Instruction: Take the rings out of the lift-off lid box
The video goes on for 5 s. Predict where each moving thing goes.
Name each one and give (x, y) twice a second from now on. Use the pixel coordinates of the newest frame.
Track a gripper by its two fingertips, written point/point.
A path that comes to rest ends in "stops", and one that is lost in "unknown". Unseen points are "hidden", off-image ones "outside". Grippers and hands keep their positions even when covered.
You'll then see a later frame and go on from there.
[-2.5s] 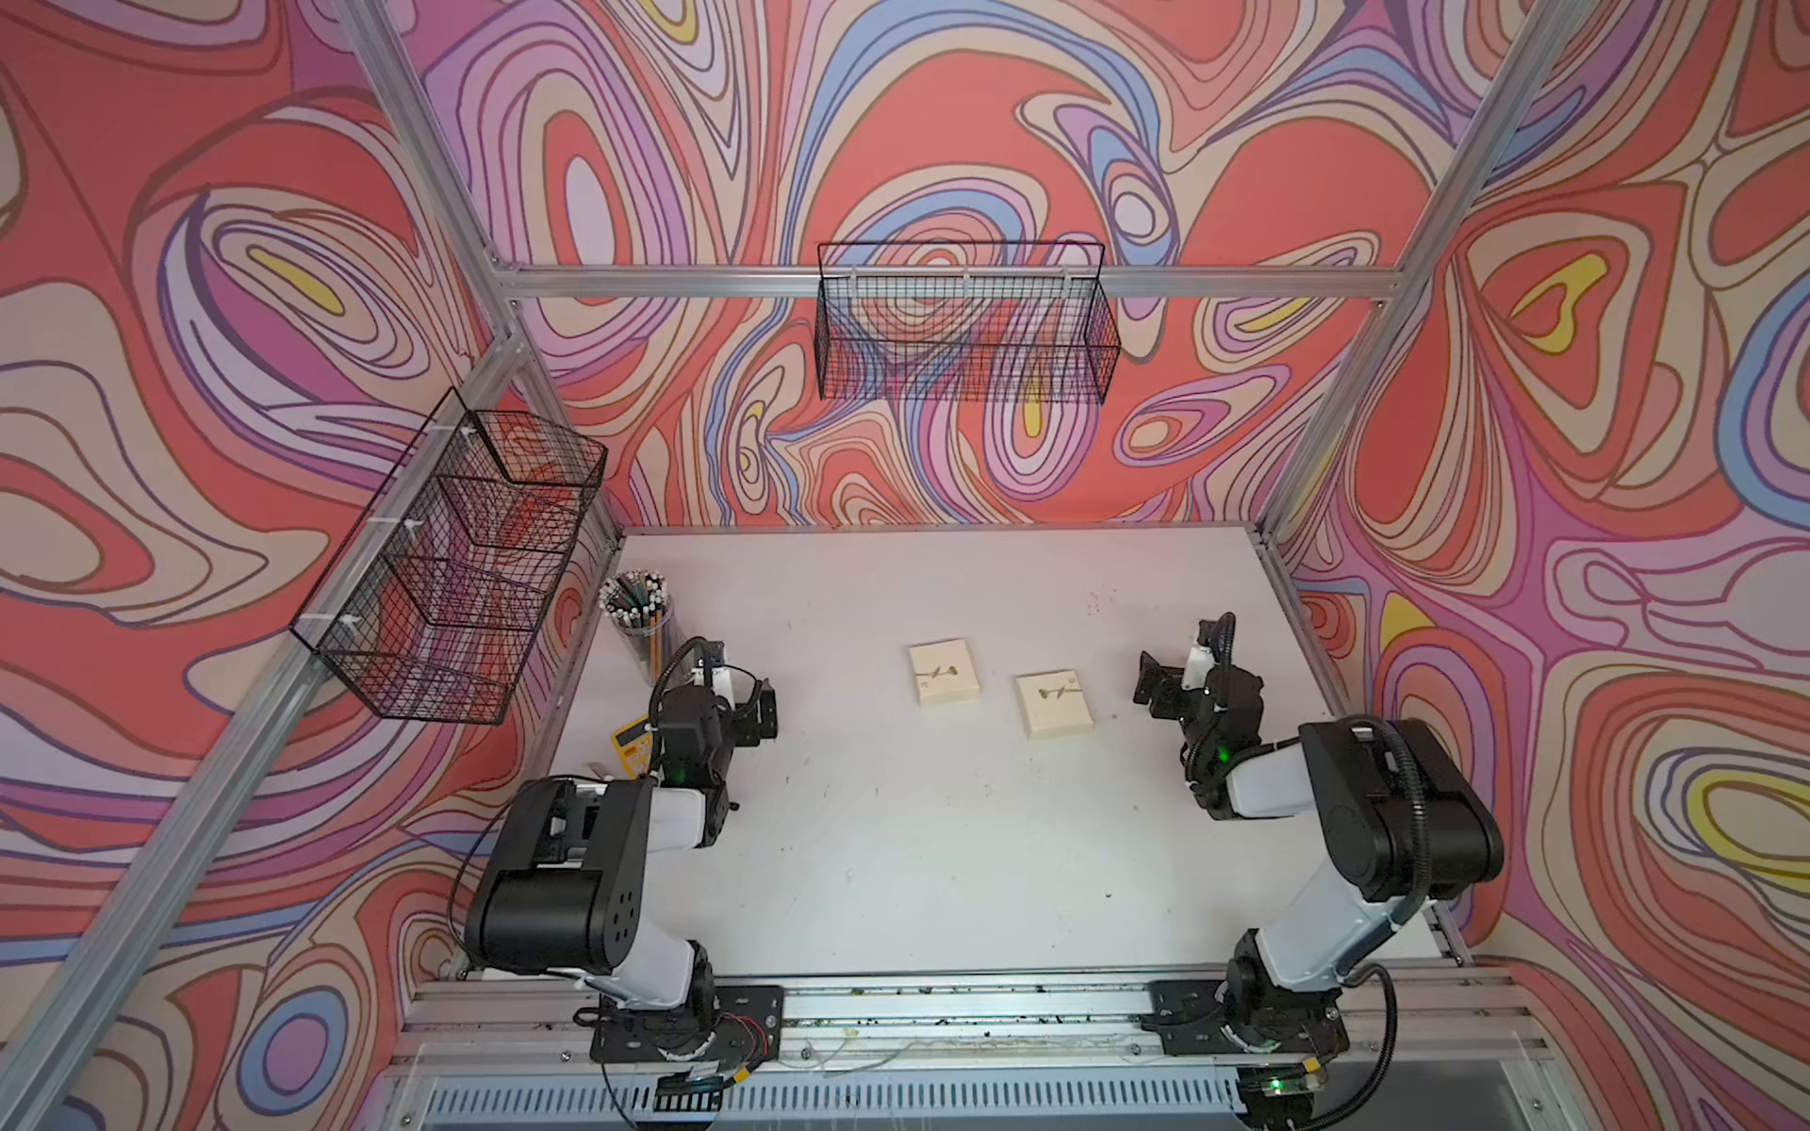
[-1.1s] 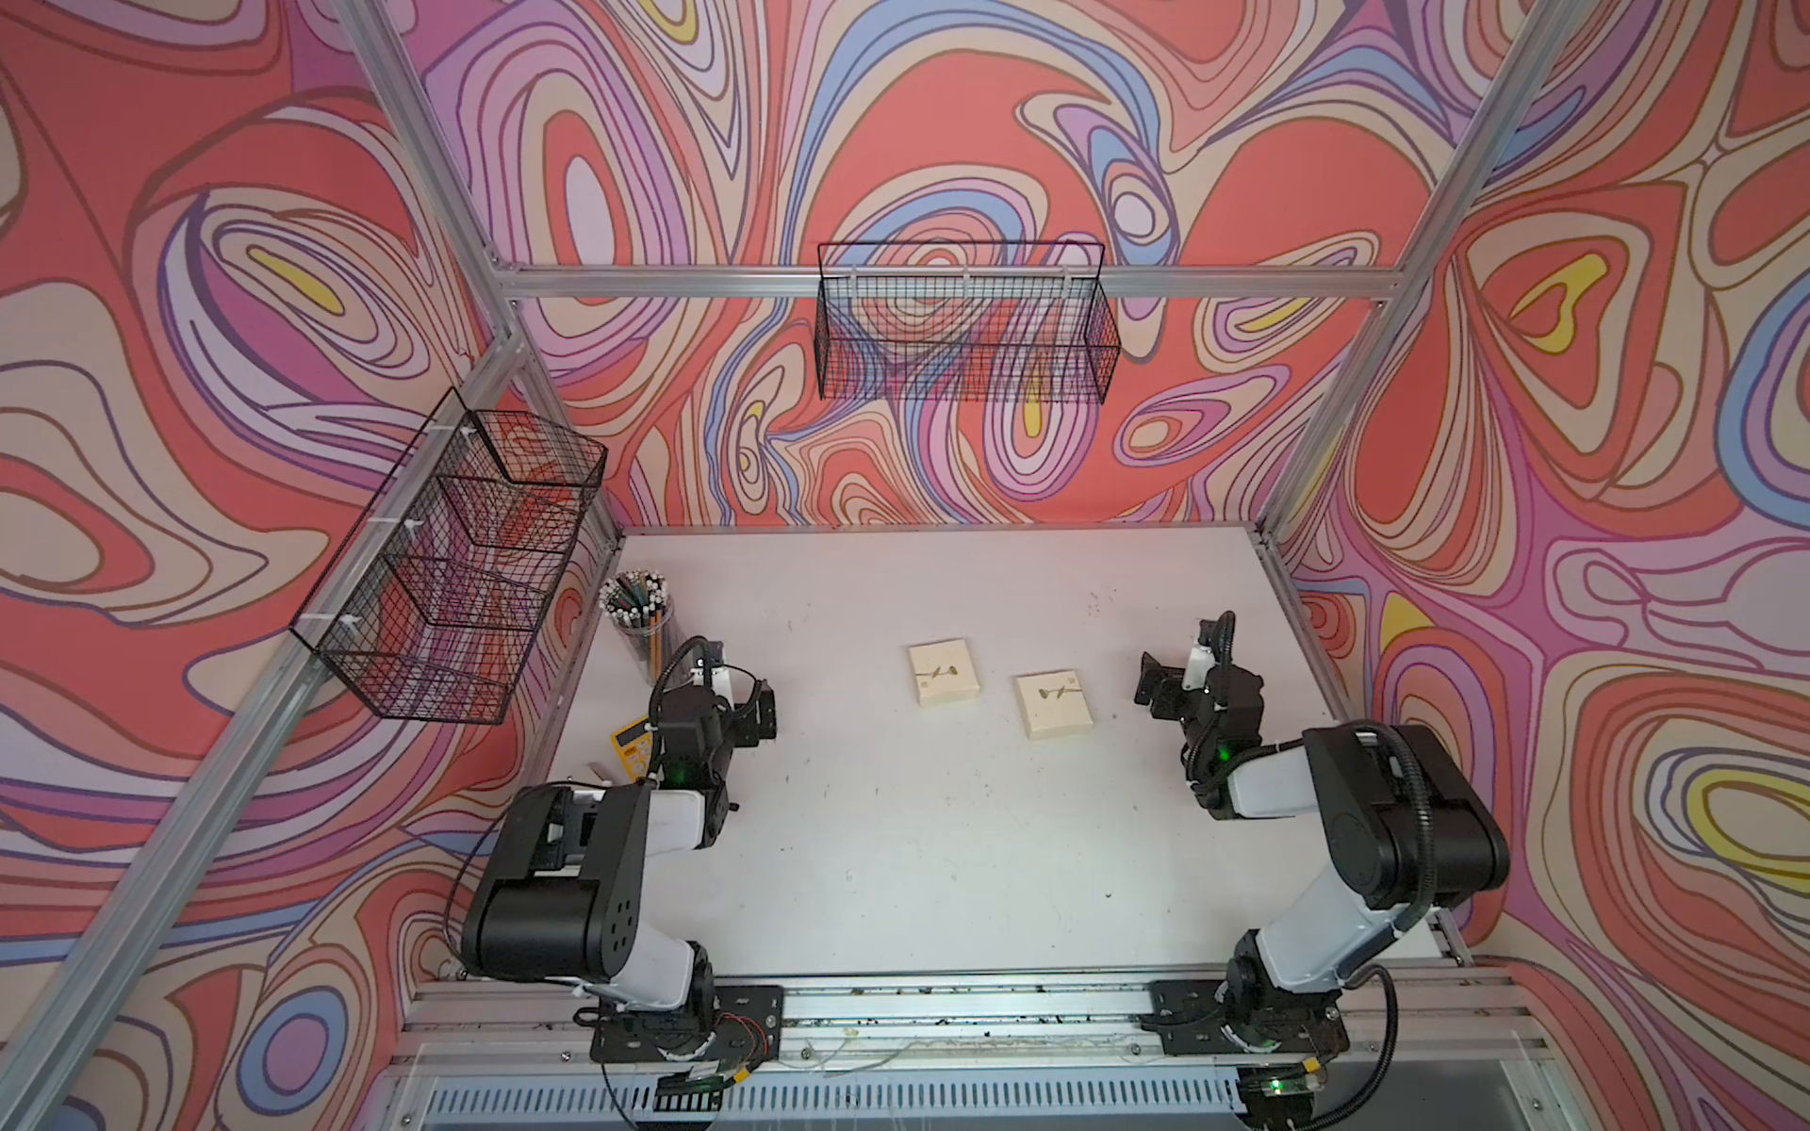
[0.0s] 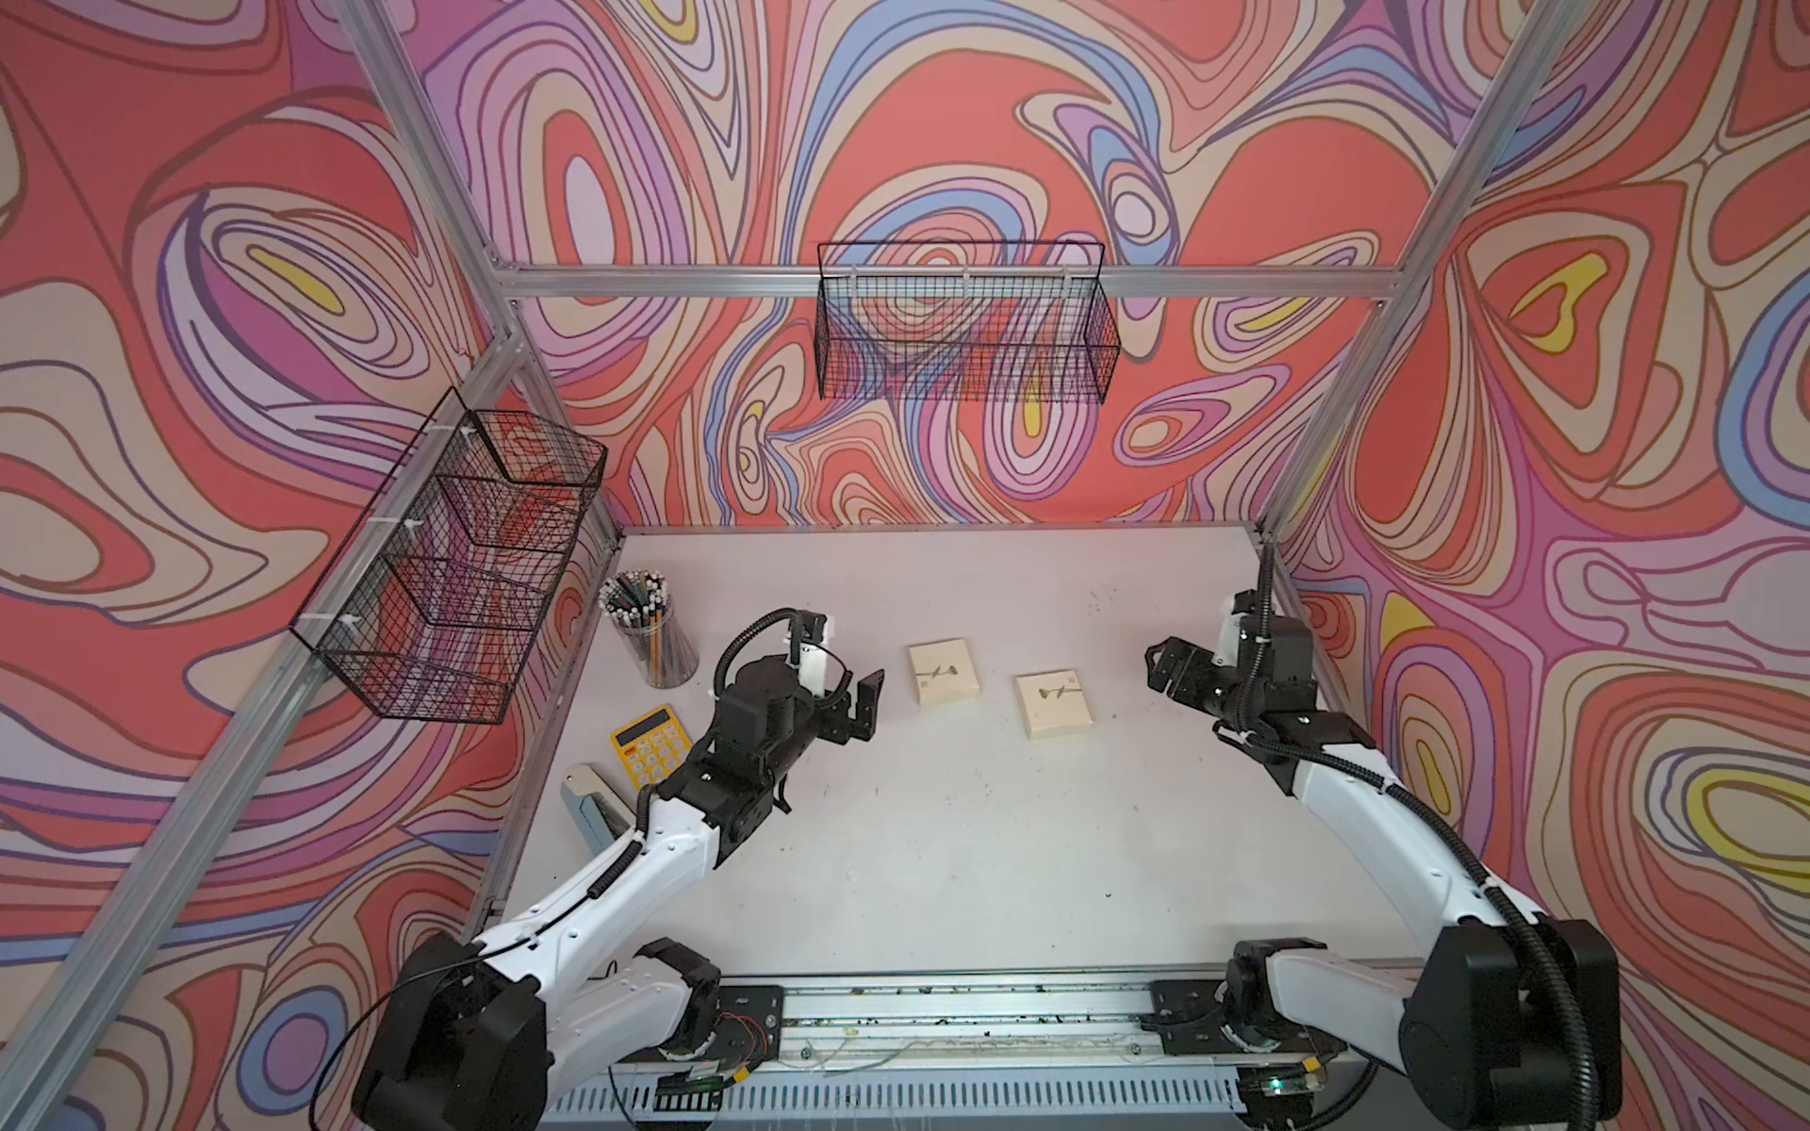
cream lift-off lid box: (1055, 701) (1055, 701) (1055, 701) (1055, 701) (1055, 701) (1055, 701) (1047, 693) (1032, 679) (1016, 669) (1001, 675) (995, 687)
left gripper: (882, 673)/(846, 670) (883, 680)/(848, 676) (889, 684)/(853, 684) (891, 686)/(856, 687) (891, 685)/(855, 687) (889, 684)/(854, 687) (894, 689)/(861, 691) (906, 698)/(874, 699) (933, 711)/(903, 707) (965, 715)/(939, 707) (972, 705)/(949, 698)
right gripper: (1145, 656)/(1171, 639) (1077, 692)/(1093, 665) (1032, 716)/(1036, 679) (1022, 719)/(1022, 679) (1019, 720)/(1017, 681) (1020, 723)/(1017, 683) (1015, 715)/(1017, 677) (1005, 699)/(1014, 664) (993, 685)/(1011, 653) (981, 685)/(1009, 654) (975, 696)/(1007, 665)

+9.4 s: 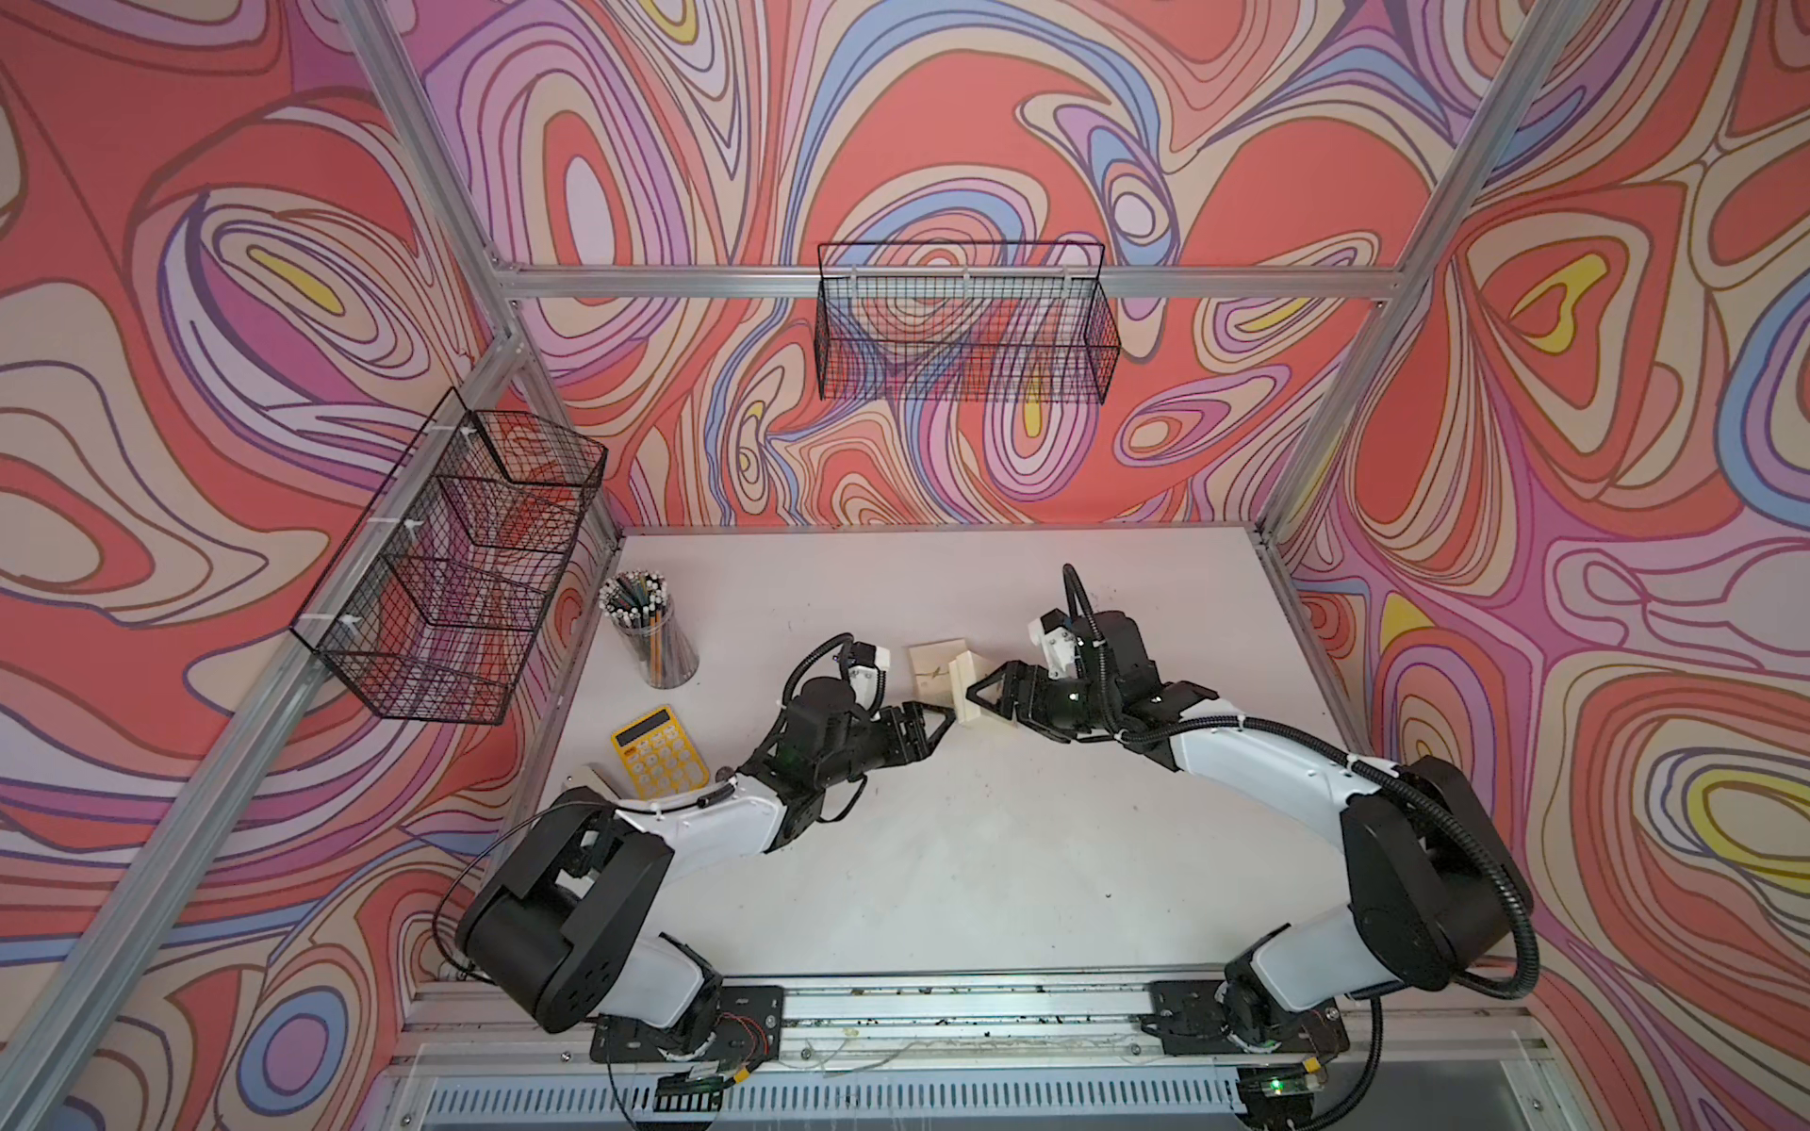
cream lift-off lid box: (978, 687) (978, 696) (984, 701) (988, 706) (992, 711) (987, 715) (978, 698) (984, 701) (987, 710) (984, 715) (993, 727)
right gripper: (964, 693)/(1001, 667) (961, 701)/(998, 673) (967, 707)/(1004, 679) (971, 711)/(1006, 683) (975, 715)/(1008, 687) (970, 715)/(1004, 690) (961, 704)/(998, 676) (967, 710)/(1001, 681) (970, 718)/(1004, 690) (967, 724)/(1004, 696) (976, 732)/(1010, 704)

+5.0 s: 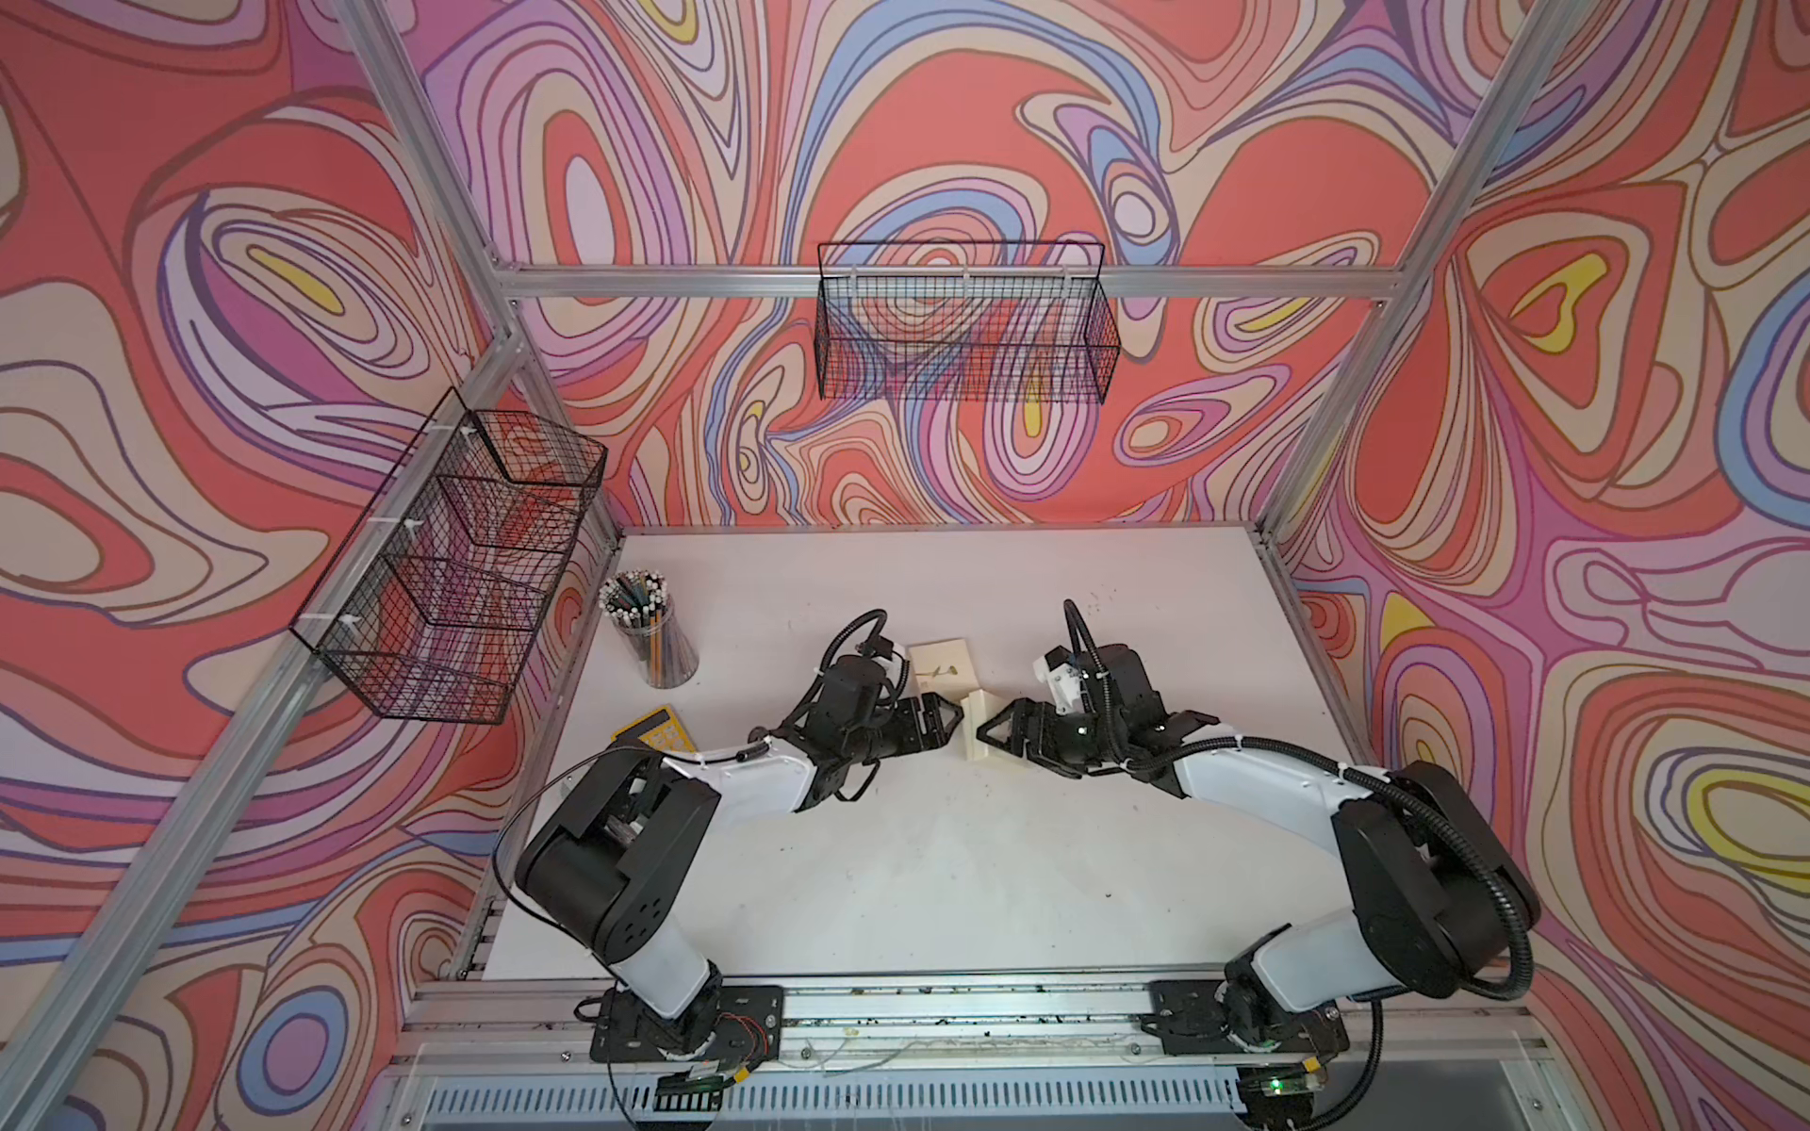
left gripper: (964, 710)/(950, 701) (968, 717)/(954, 707) (970, 723)/(956, 711) (972, 732)/(960, 718) (978, 732)/(961, 718) (976, 729)/(961, 718) (973, 735)/(959, 721) (968, 735)/(956, 723) (970, 738)/(959, 724) (970, 738)/(959, 727) (959, 755)/(953, 735)

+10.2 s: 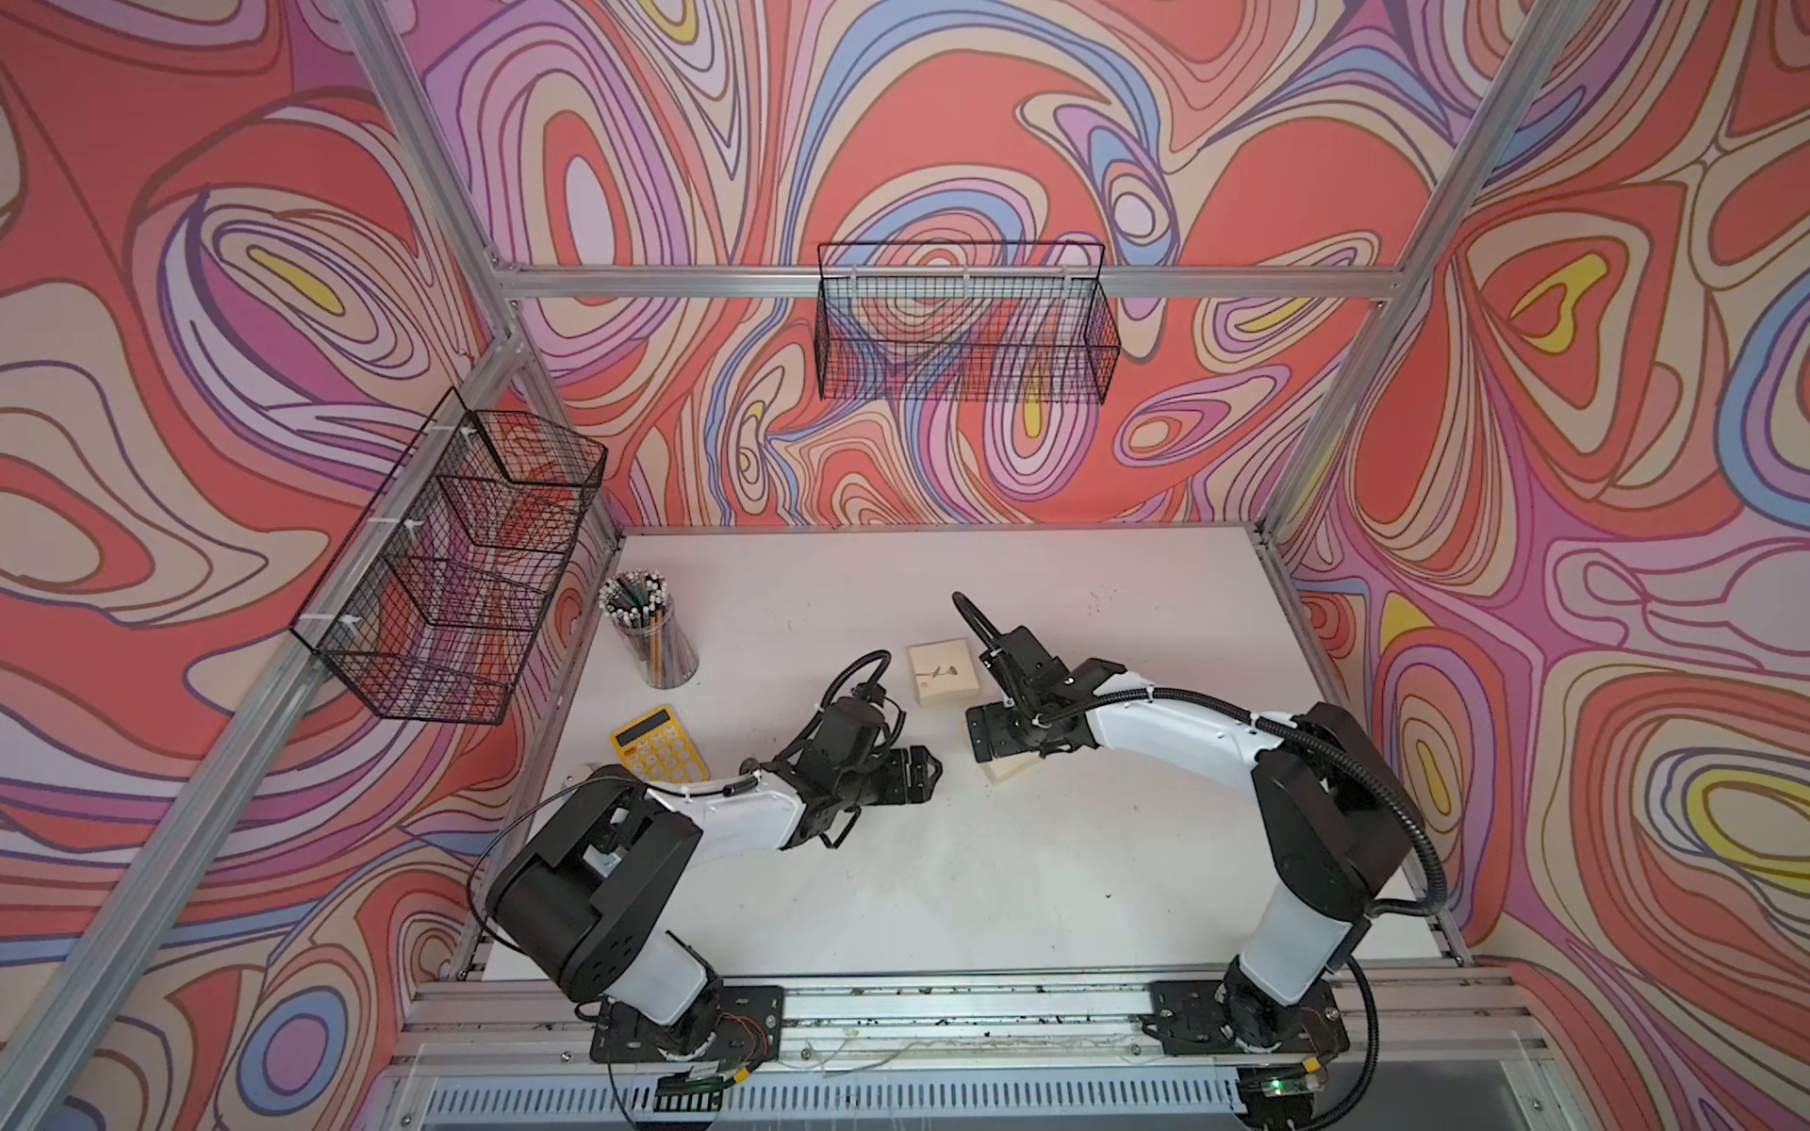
left gripper: (942, 769)/(931, 749) (943, 766)/(931, 749) (945, 766)/(931, 749) (945, 766)/(931, 749) (947, 763)/(933, 746) (953, 755)/(936, 738) (956, 752)/(939, 738) (961, 749)/(947, 735) (969, 750)/(955, 736) stops
right gripper: (976, 758)/(967, 718) (972, 764)/(963, 722) (970, 766)/(961, 724) (969, 764)/(961, 722) (967, 758)/(961, 715) (953, 744)/(964, 704) (953, 738)/(970, 701) (961, 738)/(981, 701) (969, 736)/(989, 699) stops

